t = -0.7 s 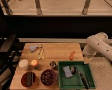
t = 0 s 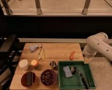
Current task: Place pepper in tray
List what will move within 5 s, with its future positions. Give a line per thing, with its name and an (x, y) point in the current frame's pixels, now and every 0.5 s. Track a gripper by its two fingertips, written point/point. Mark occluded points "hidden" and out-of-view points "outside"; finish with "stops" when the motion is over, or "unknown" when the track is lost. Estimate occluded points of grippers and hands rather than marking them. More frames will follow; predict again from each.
robot's right gripper: (86, 64)/(83, 54) (86, 64)/(83, 54) (86, 64)/(83, 54) (86, 64)/(83, 53) (84, 58)/(78, 49) (81, 55)/(74, 48) (80, 55)/(73, 48) (76, 55)/(70, 48) (77, 55)/(70, 49) (77, 57)/(70, 50) (77, 58)/(70, 53)

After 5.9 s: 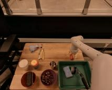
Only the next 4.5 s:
orange-red pepper: (72, 56) (71, 55) (71, 53) (70, 53) (68, 57) (67, 58) (66, 61) (64, 66) (65, 71) (67, 76)
robot's right gripper: (75, 59)/(69, 55) (72, 57)/(70, 56) (72, 54)/(72, 54) (71, 55)/(71, 55) (68, 59)/(68, 59) (68, 59)/(68, 59) (66, 61)/(65, 61) (65, 67)/(64, 66) (69, 74)/(62, 69) (71, 80)/(63, 71)

